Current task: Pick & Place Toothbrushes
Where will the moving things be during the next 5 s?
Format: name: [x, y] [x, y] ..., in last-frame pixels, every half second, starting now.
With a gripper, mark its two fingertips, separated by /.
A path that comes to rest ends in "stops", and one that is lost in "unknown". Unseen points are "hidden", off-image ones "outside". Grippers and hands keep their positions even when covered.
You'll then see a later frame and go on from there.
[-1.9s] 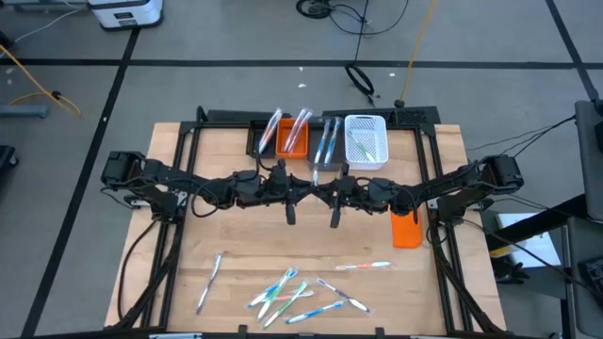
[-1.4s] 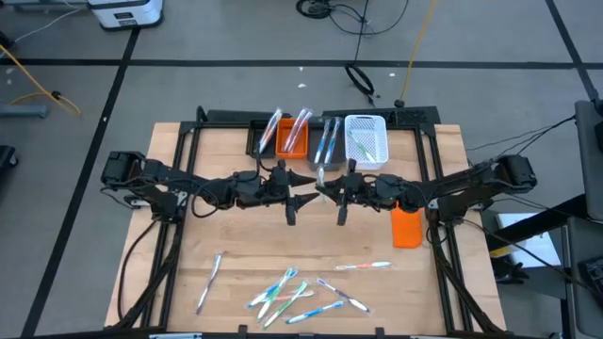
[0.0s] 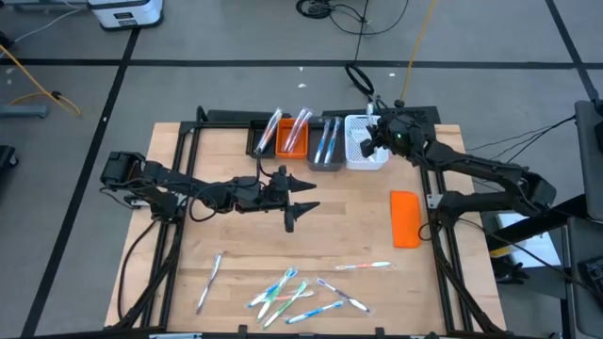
green wrapped toothbrush: [370, 122] [370, 128] [370, 134] [368, 139] [364, 143] stops
robot's right gripper: [367, 127]/[368, 126] [367, 134]/[368, 133] [366, 137]/[368, 136] [364, 138]/[369, 135] [353, 141]/[357, 138] [352, 194]/[353, 190] [366, 246]/[365, 241] [372, 263]/[371, 258] [372, 271]/[372, 266] stops

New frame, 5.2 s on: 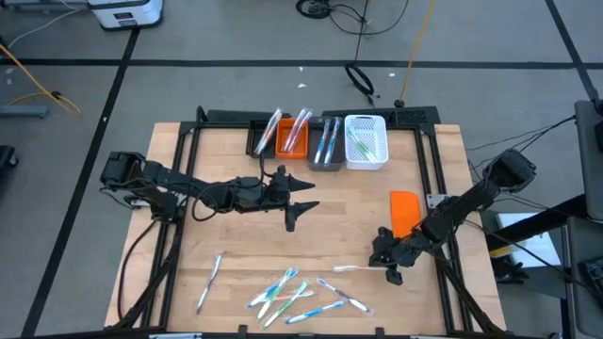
orange wrapped toothbrush: [362, 268] [352, 251] [350, 229] [347, 201] [338, 188] [325, 190] [318, 190] [316, 187] [315, 186] [302, 172] [280, 150]
robot's left gripper: [315, 186]/[319, 202] [315, 186]/[319, 202] [315, 186]/[319, 202] [316, 185]/[319, 201] [317, 181]/[320, 198] [316, 179]/[320, 195] [316, 177]/[320, 193] [318, 186]/[318, 187] [318, 188]/[318, 189] [314, 187]/[314, 187] [283, 158]/[283, 158]
robot's right gripper: [369, 265]/[369, 265] [362, 250]/[362, 250] [358, 229]/[358, 229] [356, 205]/[356, 205] [347, 193]/[347, 193] [336, 196]/[336, 196] [323, 197]/[323, 197] [323, 197]/[323, 197] [323, 198]/[323, 197] [321, 204]/[325, 191] [321, 201]/[326, 187]

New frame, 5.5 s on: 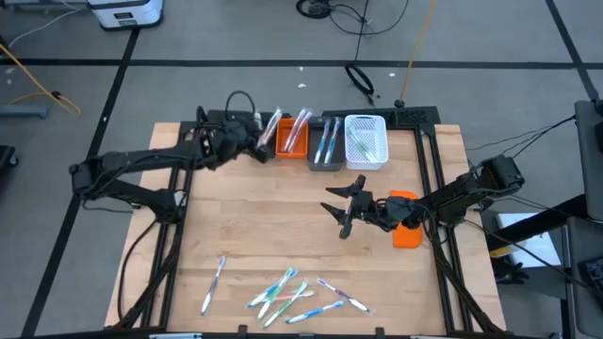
orange wrapped toothbrush: [258, 127] [259, 124] [266, 129] [269, 132] stops
robot's left gripper: [263, 131]/[263, 131] [258, 126]/[258, 126] [265, 124]/[265, 124] [267, 128]/[267, 129] [264, 127]/[269, 131] [262, 126]/[270, 133] [256, 162]/[261, 169] [243, 204]/[248, 213] [229, 241]/[236, 248] [218, 271]/[225, 275] [215, 272]/[223, 275]

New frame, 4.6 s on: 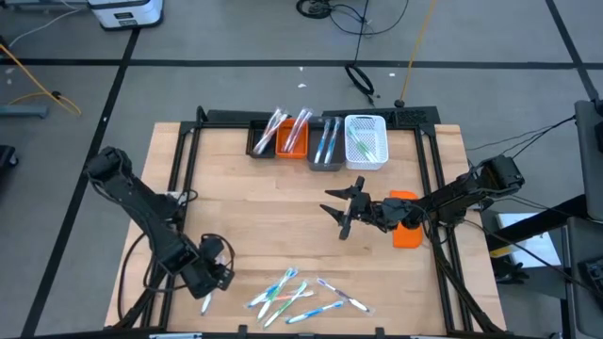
purple wrapped toothbrush: [214, 284] [214, 284] [221, 280] [227, 275] [252, 257] [288, 230] [304, 215] [311, 208] [316, 206] stops
robot's left gripper: [215, 270]/[223, 275] [215, 272]/[222, 275] [213, 274]/[218, 277] [221, 271]/[221, 271] [259, 250]/[259, 250] [295, 226]/[295, 226] [311, 211]/[311, 211] [322, 205]/[322, 205] [322, 203]/[322, 203] [319, 199]/[320, 203] [310, 201]/[314, 215]
robot's right gripper: [320, 204]/[324, 191] [320, 204]/[324, 192] [320, 204]/[324, 192] [320, 204]/[324, 192] [320, 204]/[324, 192] [319, 209]/[322, 196] [320, 210]/[321, 197] [315, 207]/[316, 195] [315, 201]/[315, 201] [314, 199]/[314, 199] [314, 196]/[314, 195]

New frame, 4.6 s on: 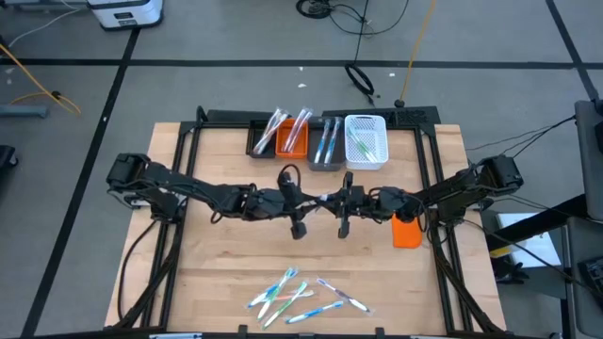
purple wrapped toothbrush: [316, 205] [318, 202] [315, 170] [307, 144] [296, 130] [295, 128] [295, 128] stops
robot's left gripper: [318, 198]/[319, 204] [306, 203]/[311, 217] [301, 217]/[304, 231] [296, 229]/[299, 244] [294, 236]/[296, 252] stops
robot's right gripper: [314, 199]/[314, 199] [314, 193]/[314, 193] [314, 157]/[314, 157] [304, 130]/[305, 130] [292, 118]/[292, 118] [295, 114]/[295, 114] [296, 113]/[296, 113] [289, 121]/[289, 121] [288, 121]/[289, 120] [285, 122]/[290, 119] [283, 124]/[290, 118]

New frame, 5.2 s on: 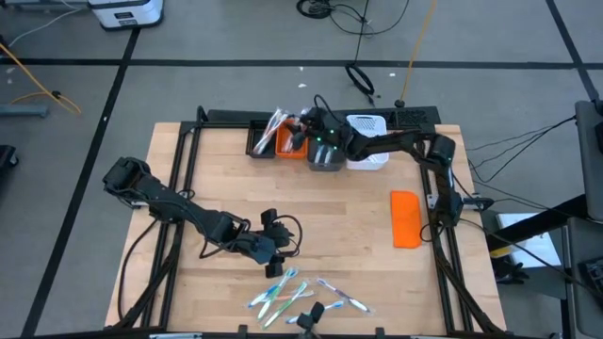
purple wrapped toothbrush: [298, 134] [305, 141] [307, 144] [307, 144] [307, 144] [307, 144] [307, 144] [306, 143] [305, 141] stops
robot's right gripper: [285, 122]/[293, 115] [296, 118]/[304, 110] [301, 124]/[308, 116] [311, 136]/[317, 128] [330, 150]/[336, 141] [332, 145]/[338, 138] [325, 140]/[330, 134] [322, 126]/[326, 123] [323, 141]/[326, 138] [318, 131]/[321, 128] [316, 142]/[319, 138]

